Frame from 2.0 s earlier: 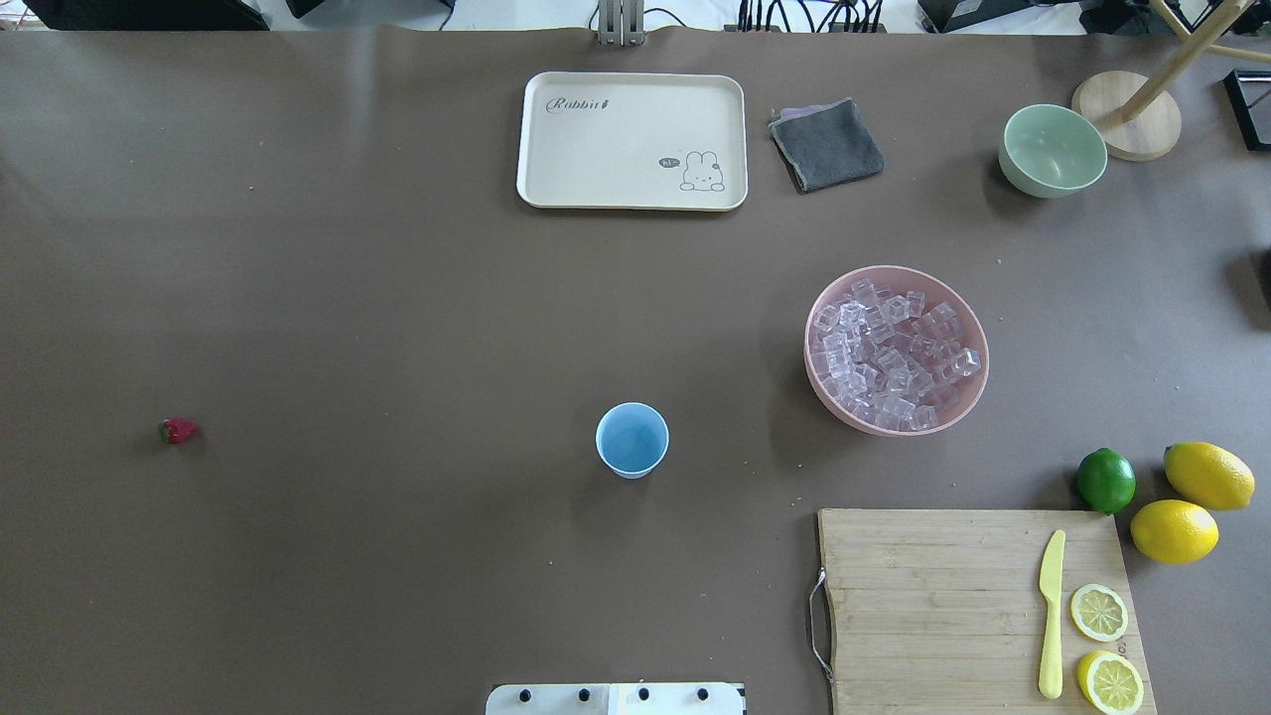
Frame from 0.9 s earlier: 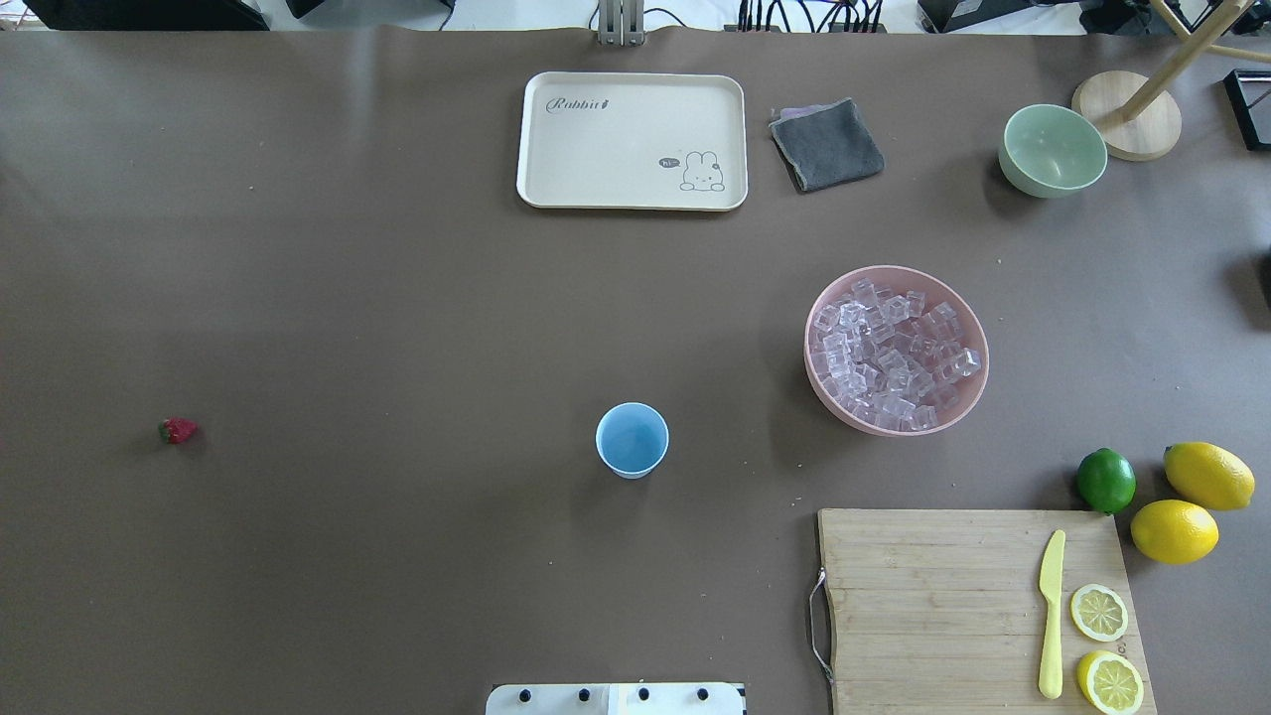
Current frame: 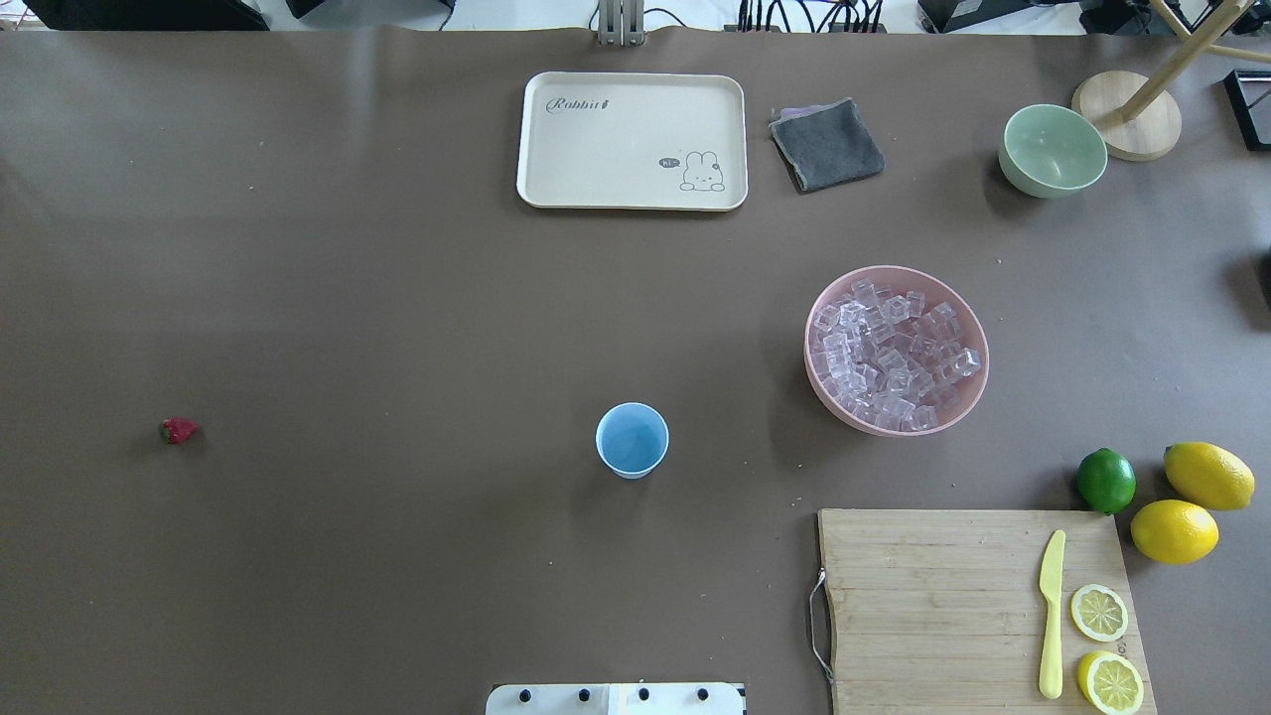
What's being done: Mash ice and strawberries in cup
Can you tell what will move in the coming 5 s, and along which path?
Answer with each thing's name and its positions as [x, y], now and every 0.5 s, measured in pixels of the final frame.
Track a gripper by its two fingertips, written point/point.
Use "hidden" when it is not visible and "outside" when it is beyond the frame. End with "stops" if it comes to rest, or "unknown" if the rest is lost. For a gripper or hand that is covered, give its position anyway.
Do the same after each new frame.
robot's right gripper: outside outside outside [1143, 166]/[1232, 174] [972, 230]/[1060, 240] [880, 302]/[959, 311] [862, 335]/[929, 342] [870, 350]/[932, 356] [875, 356]/[933, 360] [874, 364]/[927, 367] [874, 370]/[923, 372]

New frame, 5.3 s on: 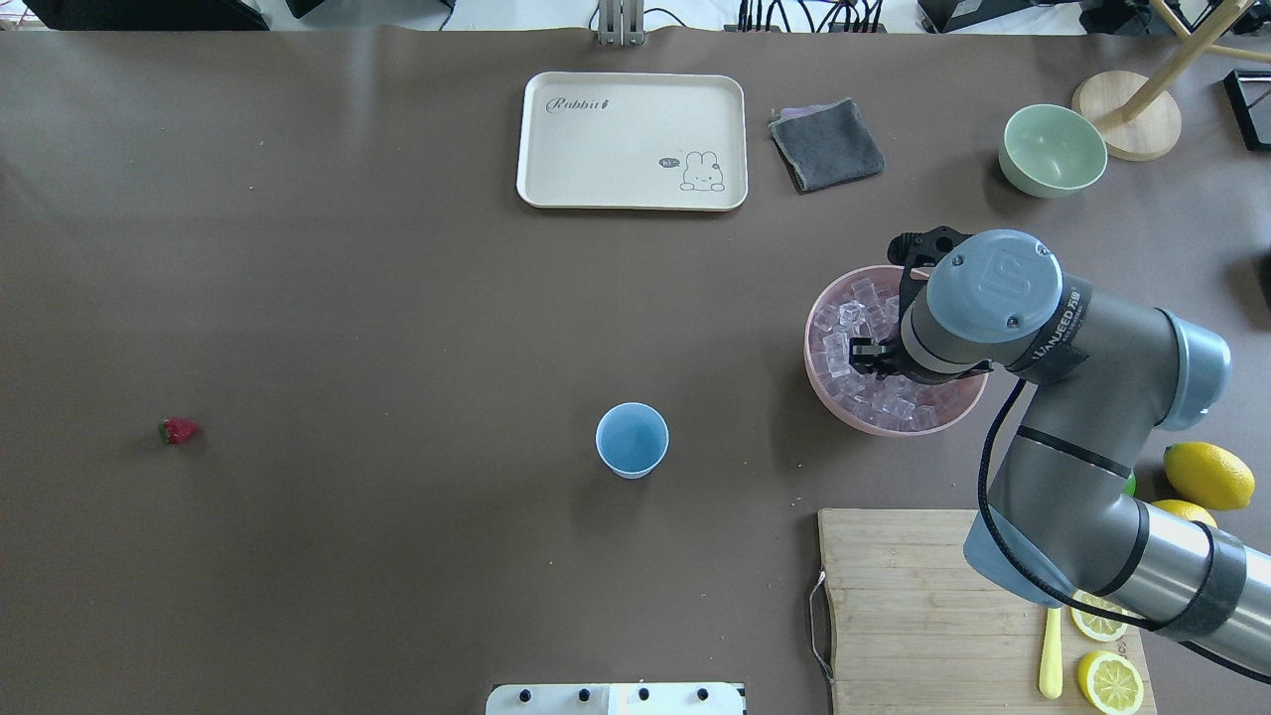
clear ice cube: [896, 381] [904, 365] [913, 348] [916, 325] [915, 299] [889, 277] [846, 258] [786, 260] [705, 317] [650, 369] [637, 380]
robot's right gripper: [876, 372]/[919, 374] [887, 368]/[909, 370] [899, 342]/[921, 344] [902, 310]/[926, 313] [901, 287]/[924, 290] [876, 265]/[900, 268] [835, 240]/[860, 243] [776, 244]/[801, 247] [689, 304]/[714, 303] [635, 356]/[659, 354] [623, 360]/[646, 356]

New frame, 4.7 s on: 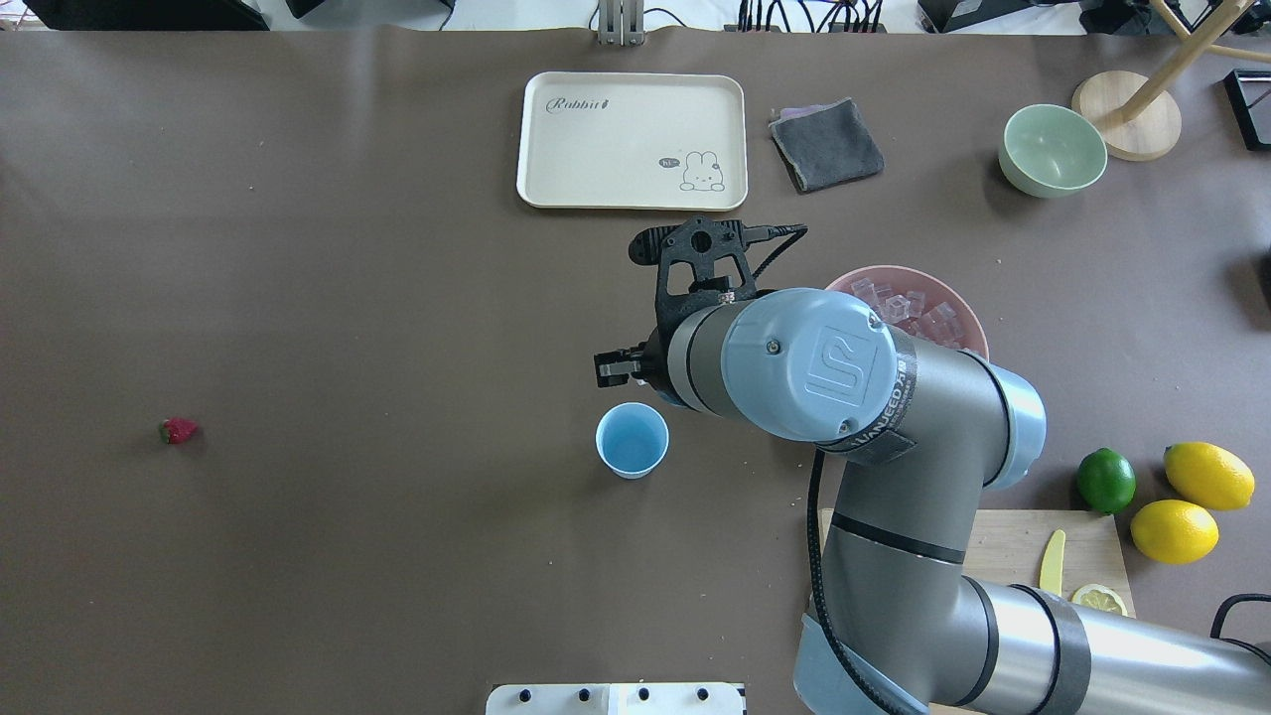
clear ice cube: [641, 377] [635, 381] hidden hidden hidden [630, 453] stops
robot's right gripper: [629, 359]/[653, 355] [621, 362]/[644, 357] [621, 384]/[643, 379] [618, 408]/[640, 402] [616, 421]/[639, 414] [596, 418]/[665, 398] [623, 366]/[703, 348] [676, 308]/[757, 295] [758, 286]/[839, 278] [814, 292]/[894, 285] [863, 317]/[941, 310]

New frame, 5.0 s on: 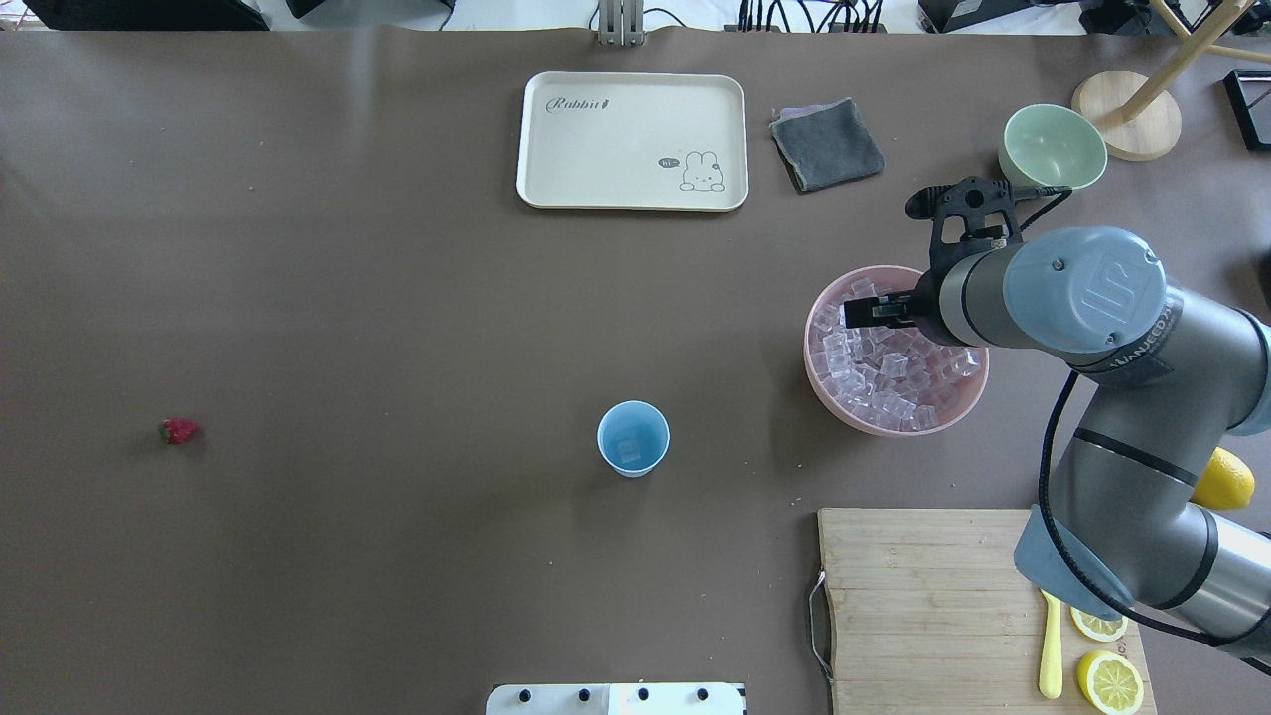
clear ice cube: [894, 409] [894, 409] [894, 409] [894, 409] [894, 409] [894, 411] [897, 399] [893, 364] [856, 306] [790, 267] [701, 304]
robot's right gripper: [861, 315]/[939, 308] [877, 362]/[943, 355] [868, 388]/[930, 381] [868, 392]/[925, 386] [871, 395]/[923, 389] [886, 400]/[915, 397] [890, 394]/[911, 392] [888, 350]/[909, 348] [853, 299]/[875, 298] [778, 244]/[801, 243] [686, 282]/[710, 278]

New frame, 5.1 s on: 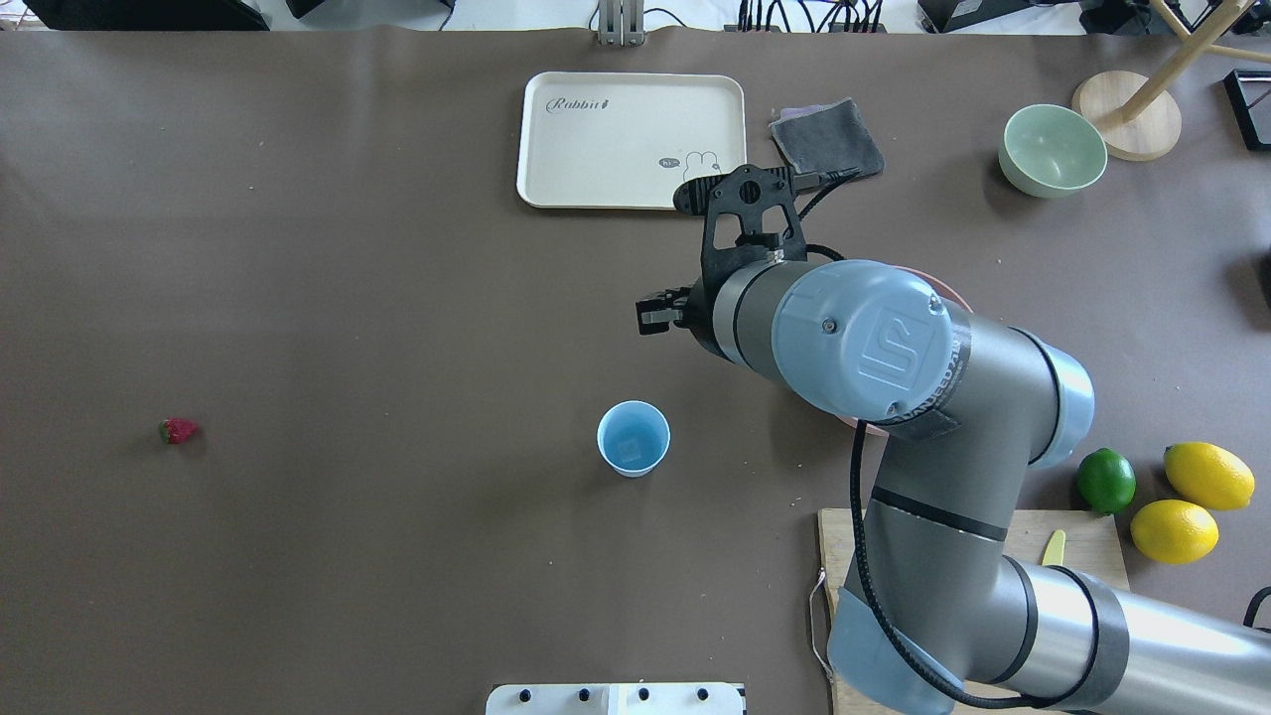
clear ice cube: [679, 320] [639, 377] hidden hidden hidden hidden [628, 439] stops
robot's right gripper: [669, 299]/[693, 295] [631, 350]/[654, 344] [618, 373]/[640, 367] [615, 398]/[636, 391] [605, 411]/[636, 401] [578, 412]/[657, 385] [615, 349]/[696, 326] [700, 299]/[783, 281] [782, 295]/[864, 281] [849, 309]/[930, 296] [873, 326]/[952, 314]

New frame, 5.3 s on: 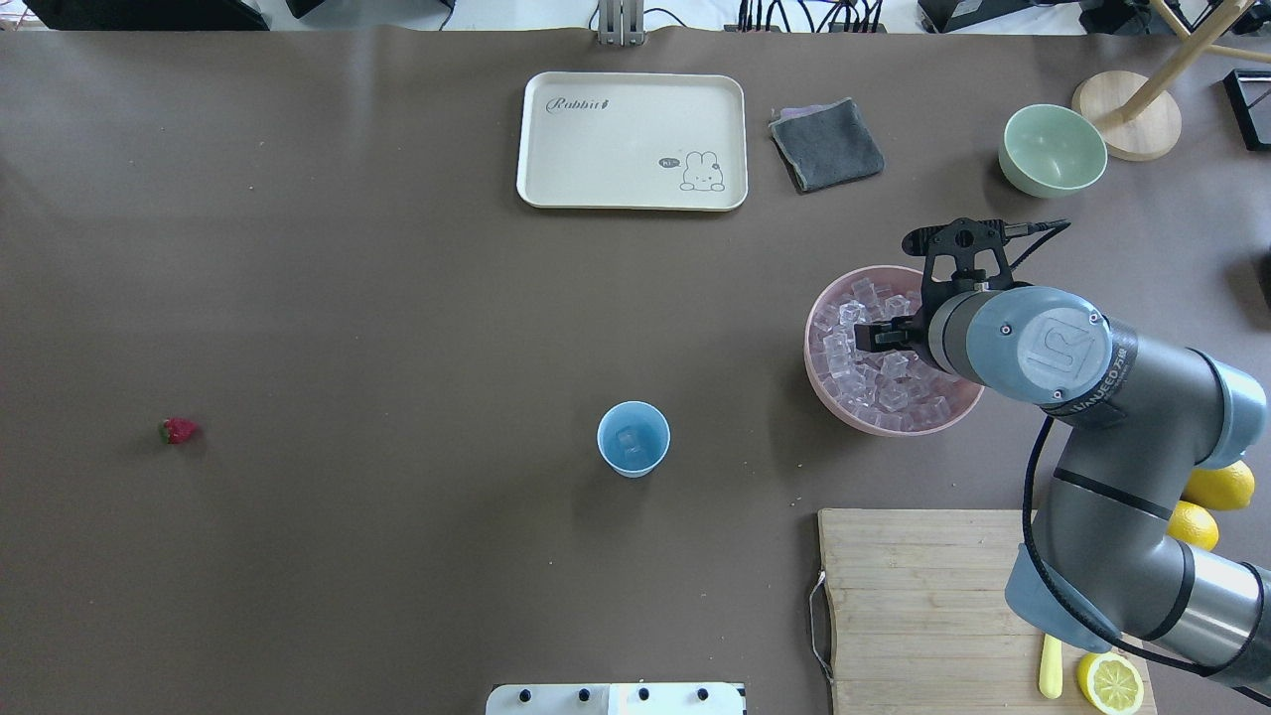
robot's right gripper: [875, 331]/[954, 322] [872, 348]/[949, 340] [873, 353]/[937, 346] [889, 340]/[891, 339] [888, 327]/[888, 327] [870, 318]/[911, 316] [843, 316]/[922, 320] [843, 329]/[920, 333] [870, 334]/[893, 334] [882, 332]/[882, 332] [889, 334]/[890, 334]

